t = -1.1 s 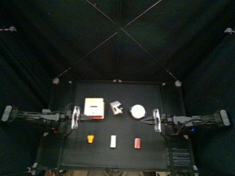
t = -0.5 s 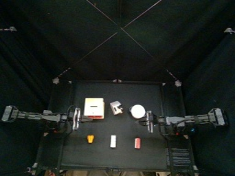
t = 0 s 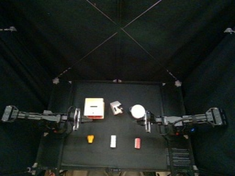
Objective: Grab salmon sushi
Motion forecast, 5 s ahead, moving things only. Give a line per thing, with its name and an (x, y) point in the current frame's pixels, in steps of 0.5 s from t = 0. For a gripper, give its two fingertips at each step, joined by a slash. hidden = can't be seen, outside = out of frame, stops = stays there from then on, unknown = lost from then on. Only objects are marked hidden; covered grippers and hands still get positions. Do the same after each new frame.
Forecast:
robot's right gripper: (135, 123)/(135, 123) (134, 125)/(134, 124) (134, 126)/(134, 126) (135, 125)/(135, 125) (138, 123)/(138, 123) (144, 122)/(144, 122) (143, 131)/(143, 131) (143, 137)/(143, 137) (141, 140)/(141, 140) (138, 142)/(141, 141) (135, 143)/(142, 141)

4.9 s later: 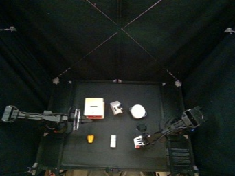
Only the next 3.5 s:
robot's right gripper: (135, 143)/(142, 141) (135, 143)/(141, 141) (134, 143)/(140, 141) (133, 143)/(139, 141) (133, 143)/(139, 141) (133, 142)/(139, 140) (133, 140)/(138, 138) (133, 138)/(138, 137)

